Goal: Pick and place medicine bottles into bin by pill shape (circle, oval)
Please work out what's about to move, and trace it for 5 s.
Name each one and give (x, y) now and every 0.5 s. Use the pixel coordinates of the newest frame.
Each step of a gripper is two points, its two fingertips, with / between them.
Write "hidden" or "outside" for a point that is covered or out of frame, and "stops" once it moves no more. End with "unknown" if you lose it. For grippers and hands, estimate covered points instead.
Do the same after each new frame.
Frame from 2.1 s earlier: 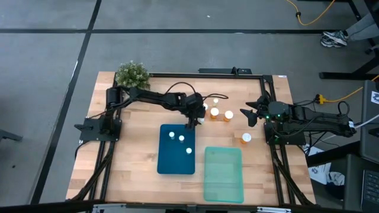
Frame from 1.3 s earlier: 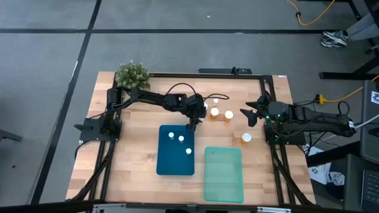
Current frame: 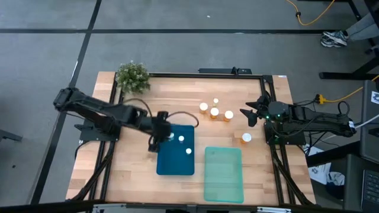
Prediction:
robot's left gripper: (172, 133)/(171, 137) (169, 140)/(168, 144) (170, 141)/(170, 145) (173, 144)/(172, 147) (173, 142)/(172, 149) (186, 141)/(184, 148) (178, 122)/(177, 129) (157, 99)/(159, 106) (160, 98)/(163, 105) (158, 97)/(160, 104) (152, 95)/(155, 102)

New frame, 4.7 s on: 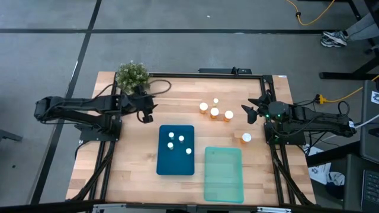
robot's left gripper: (155, 97)/(158, 104) (147, 91)/(150, 97) (147, 99)/(150, 104) stops
robot's right gripper: (242, 106)/(248, 100) (242, 106)/(248, 100) (242, 106)/(248, 100) (242, 106)/(248, 100) (242, 106)/(248, 100) (241, 106)/(248, 99) (239, 109)/(244, 102) (244, 106)/(248, 98) (257, 121)/(264, 114) (254, 134)/(260, 125) (253, 140)/(260, 131)

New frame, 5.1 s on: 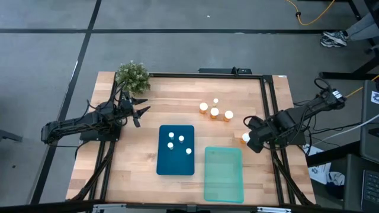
amber bottle with white cap: (245, 138) (245, 138) (245, 138) (245, 138) (245, 138) (245, 138) (245, 138) (244, 138) (235, 131) hidden hidden
robot's right gripper: (253, 142)/(260, 134) (253, 146)/(260, 138) (252, 145)/(259, 137) (252, 144)/(260, 136) (253, 149)/(260, 142) (244, 143)/(250, 135) (242, 140)/(249, 133) (243, 139)/(248, 133) (233, 135)/(237, 128) (227, 155)/(228, 147) (224, 162)/(224, 153)

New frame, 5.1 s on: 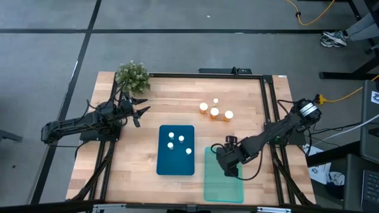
robot's right gripper: (224, 162)/(224, 153) (224, 163)/(224, 153) (223, 164)/(224, 153) (220, 167)/(219, 155) (223, 150)/(220, 138) (231, 117)/(235, 106) (220, 106)/(225, 96) (231, 122)/(235, 112) (228, 122)/(233, 113) (225, 120)/(230, 112) (226, 118)/(230, 112)

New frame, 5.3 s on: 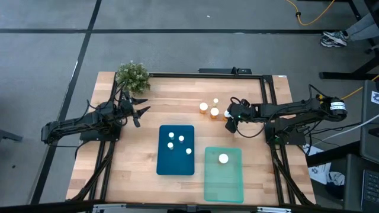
amber bottle with white cap: (228, 115) (227, 132) (229, 147) (237, 155) (235, 157) stops
robot's right gripper: (226, 118)/(230, 112) (221, 123)/(223, 116) (229, 154)/(229, 145) (238, 160)/(239, 152) (234, 161)/(235, 153) (234, 162)/(235, 153) (234, 162)/(235, 153) (232, 161)/(234, 151) (232, 162)/(234, 152) stops

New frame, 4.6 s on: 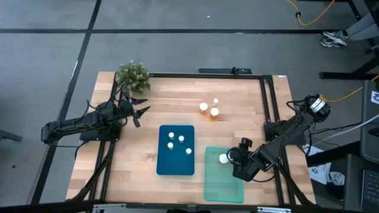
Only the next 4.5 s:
robot's right gripper: (231, 162)/(234, 151) (232, 163)/(235, 153) (228, 157)/(230, 144) (224, 129)/(228, 117) (233, 97)/(238, 87) (225, 122)/(226, 113) (213, 119)/(215, 109) (211, 116)/(213, 107) (210, 116)/(213, 108) (213, 116)/(215, 110)

